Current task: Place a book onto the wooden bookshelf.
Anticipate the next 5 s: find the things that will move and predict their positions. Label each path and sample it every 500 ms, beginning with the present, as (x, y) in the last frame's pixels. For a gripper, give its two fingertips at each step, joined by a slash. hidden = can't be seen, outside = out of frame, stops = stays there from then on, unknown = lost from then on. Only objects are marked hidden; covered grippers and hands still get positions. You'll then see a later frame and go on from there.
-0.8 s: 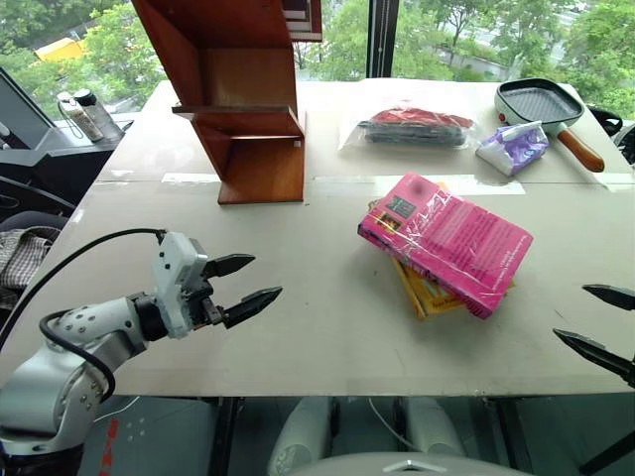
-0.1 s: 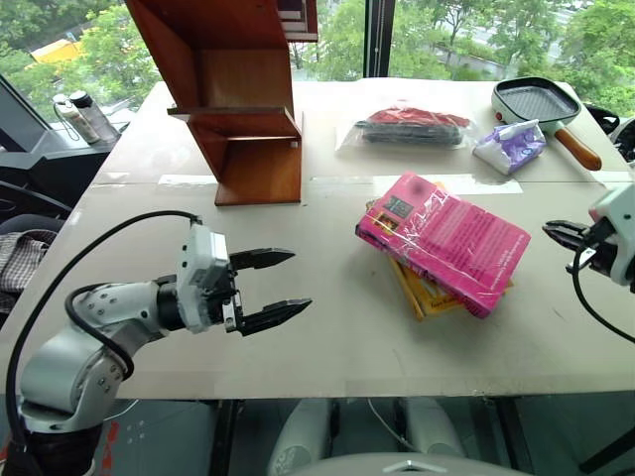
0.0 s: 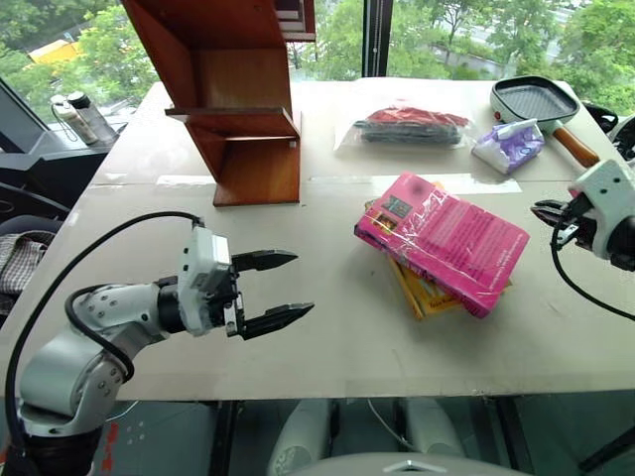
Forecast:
pink book: (443, 243) (435, 248) (427, 254) (426, 255) (426, 255) (426, 255) (404, 249) (391, 132) (325, 46) (248, 69) (227, 95)
left gripper: (298, 256)/(315, 304) (293, 263)/(313, 310) (289, 269)/(311, 316) (305, 280)/(325, 286) (359, 250)/(365, 269) (394, 240)/(391, 261) (379, 242)/(375, 254) (357, 160)/(350, 166) (300, 72)/(294, 57) (247, 81)/(246, 59) (234, 103)/(234, 82)
right gripper: (534, 203)/(530, 208) (500, 210)/(496, 215) (466, 217)/(463, 221) (543, 229)/(522, 269) (556, 241)/(537, 293) (568, 236)/(552, 297) (556, 227)/(545, 289) (540, 206)/(527, 263) (545, 170)/(523, 222) (554, 136)/(529, 188) (560, 116)/(533, 165)

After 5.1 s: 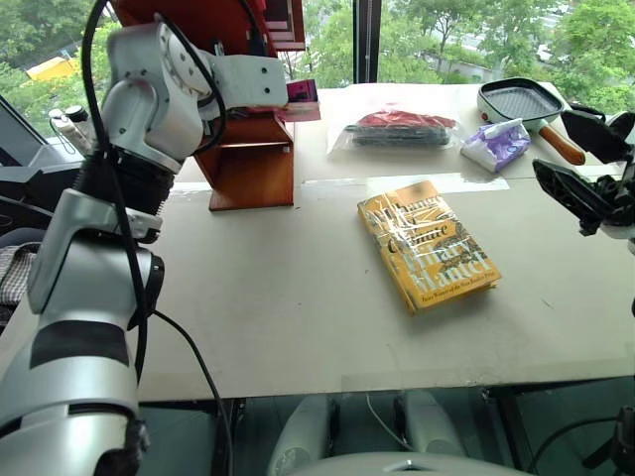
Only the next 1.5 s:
left gripper: (233, 107)/(233, 86) (247, 77)/(246, 128) (281, 80)/(299, 147) (319, 143)/(349, 194)
right gripper: (561, 113)/(534, 161) (560, 115)/(534, 161) (564, 134)/(536, 175) (562, 176)/(531, 212)

